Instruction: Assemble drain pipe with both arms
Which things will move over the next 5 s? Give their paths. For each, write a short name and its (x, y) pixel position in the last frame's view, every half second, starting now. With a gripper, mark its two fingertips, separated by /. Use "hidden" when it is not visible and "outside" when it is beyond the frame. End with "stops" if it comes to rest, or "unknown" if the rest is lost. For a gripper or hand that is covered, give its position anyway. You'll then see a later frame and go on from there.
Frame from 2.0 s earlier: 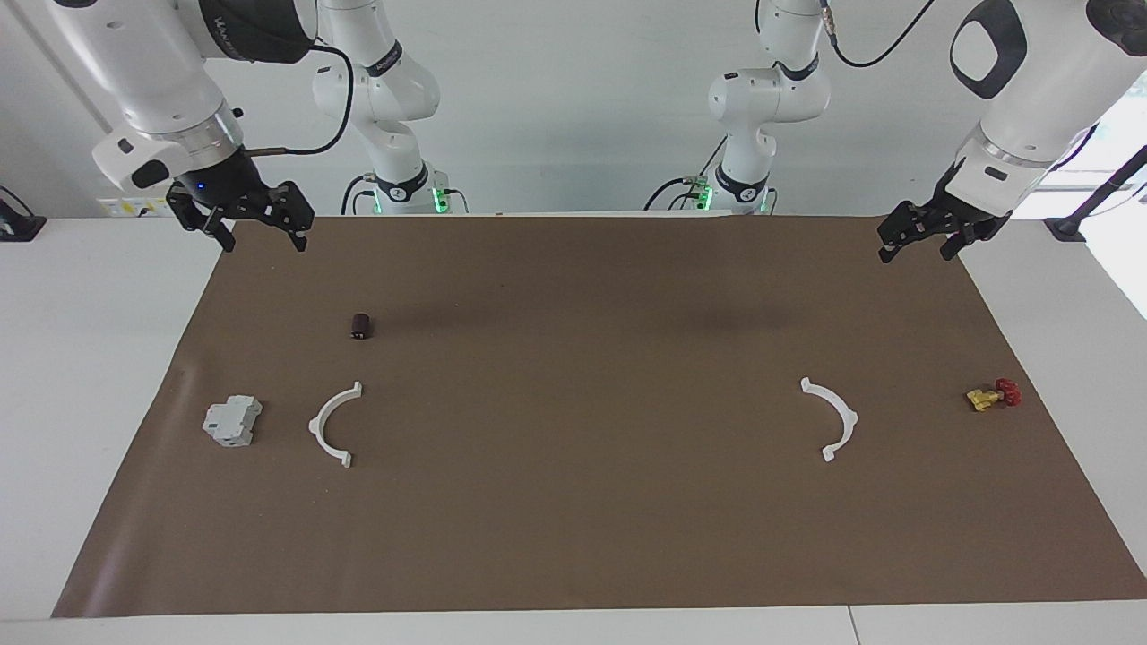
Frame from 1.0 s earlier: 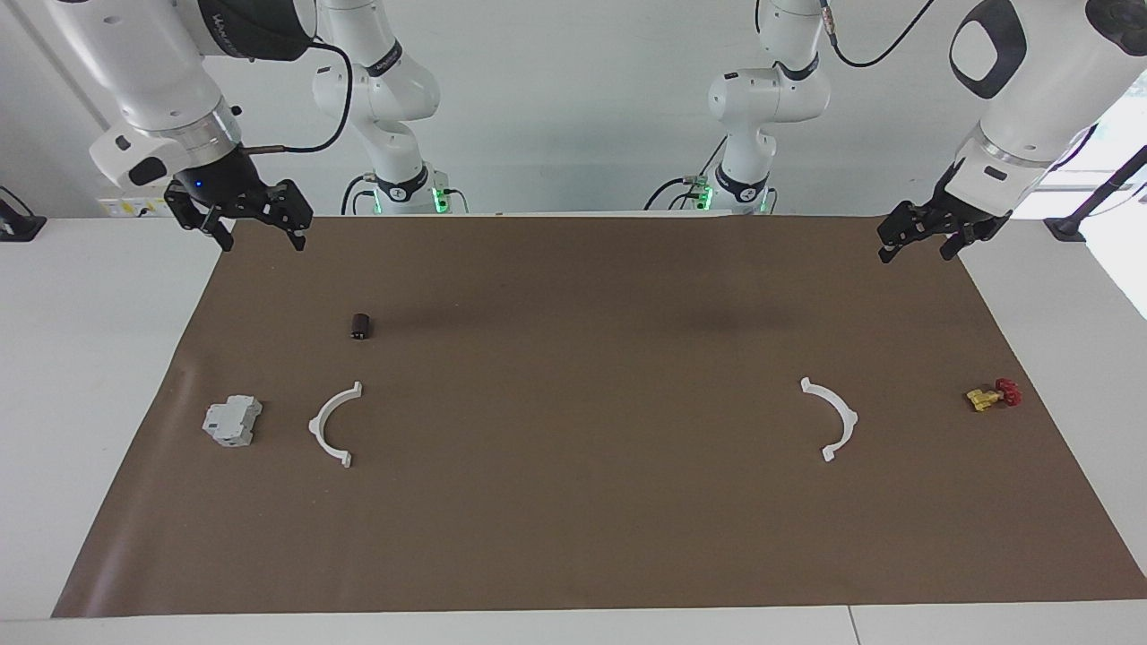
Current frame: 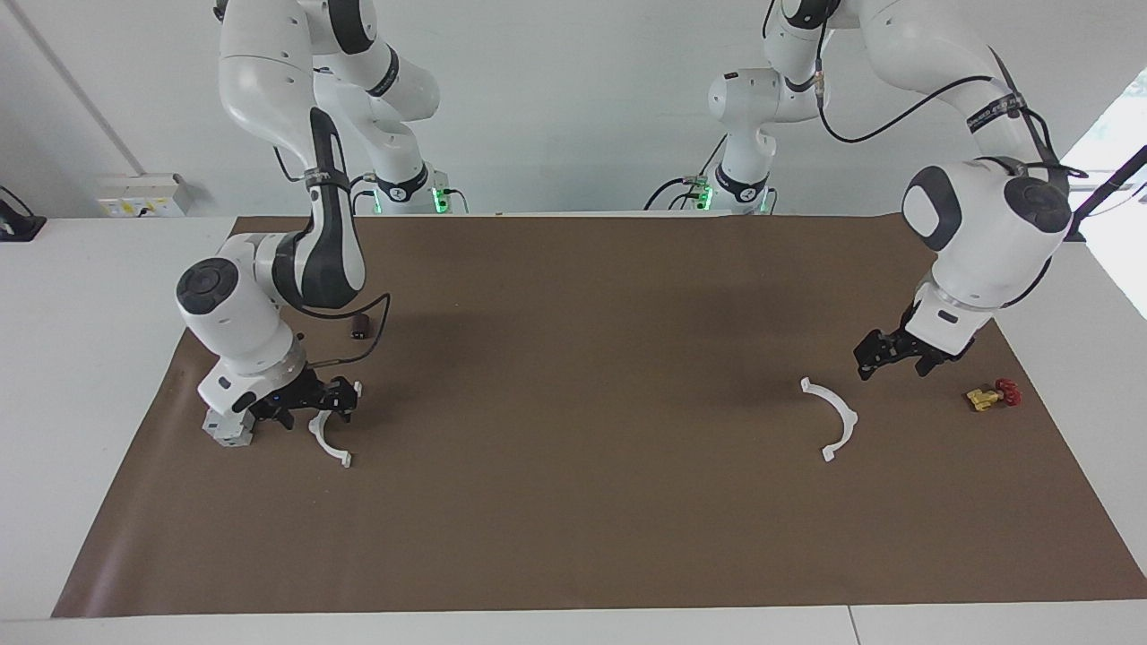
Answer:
white half-ring pipe clamp: (333, 425) (333, 425) (336, 425) (379, 418) (518, 393) (551, 398) (559, 403) stops
white half-ring pipe clamp: (833, 417) (833, 417) (833, 417) (834, 418) (835, 419) (861, 399) (852, 385) (765, 384) (666, 395) (625, 402) (614, 403)
robot's left gripper: (867, 376)/(920, 372) (837, 413)/(884, 409) (833, 419)/(874, 416) (847, 420)/(858, 419) (854, 421)/(865, 420) (878, 401)/(890, 400) (875, 386)/(887, 386) (777, 386)/(789, 386) (672, 401)/(683, 400) (635, 408)/(646, 408) (626, 408)/(637, 409)
robot's right gripper: (291, 425)/(345, 419) (298, 432)/(340, 427) (306, 434)/(327, 431) (357, 423)/(369, 421) (544, 392)/(556, 391) (532, 410)/(543, 409) (536, 412)/(550, 410) (462, 394)/(518, 389) (296, 292)/(360, 295) (255, 243)/(319, 246) (257, 248)/(320, 251)

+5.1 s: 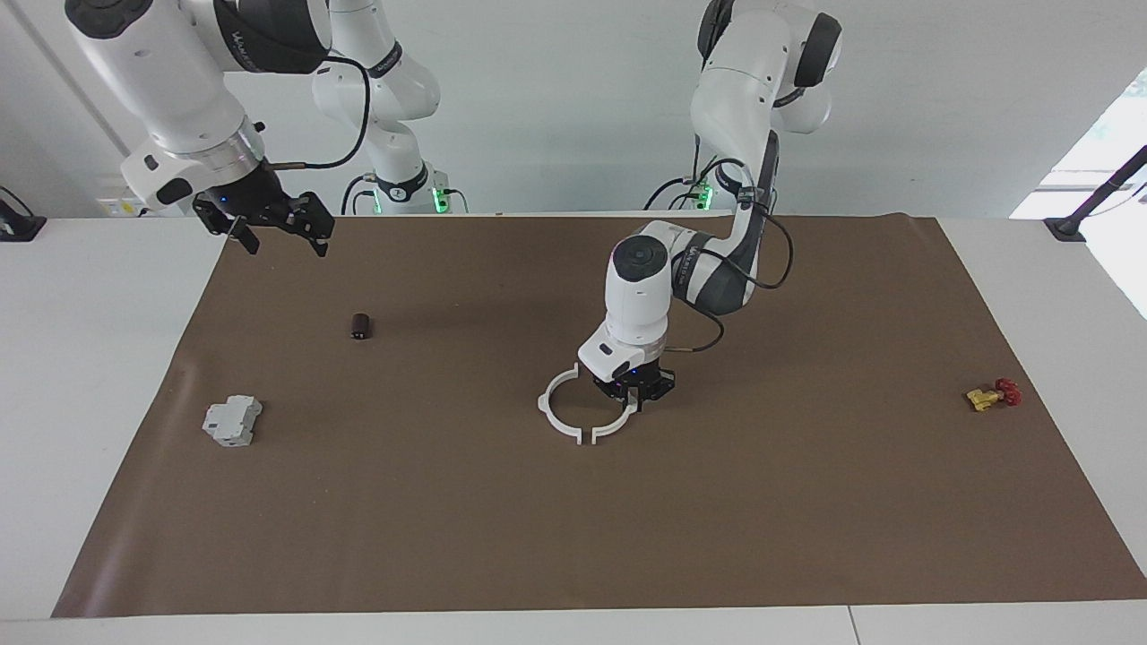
robot's left gripper: (625, 408)/(636, 409) (620, 410)/(631, 410) (617, 408)/(628, 408) (614, 404)/(624, 404) (609, 402)/(620, 401) (608, 402)/(619, 401) (610, 404)/(620, 403) (609, 403)/(619, 403) (596, 405)/(630, 403) (615, 404)/(664, 398) (736, 368)/(787, 361)

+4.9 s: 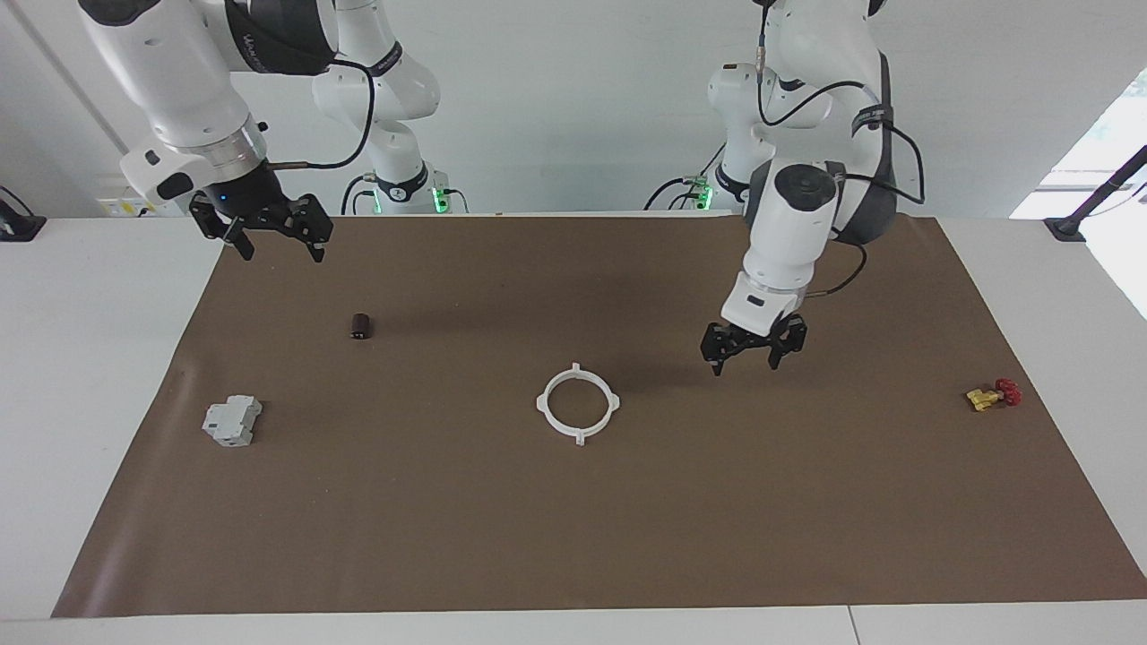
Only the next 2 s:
robot's left gripper: (719, 373)/(771, 367) (824, 342)/(877, 335) (896, 290)/(952, 284) (908, 248)/(966, 243) (905, 246)/(963, 241)

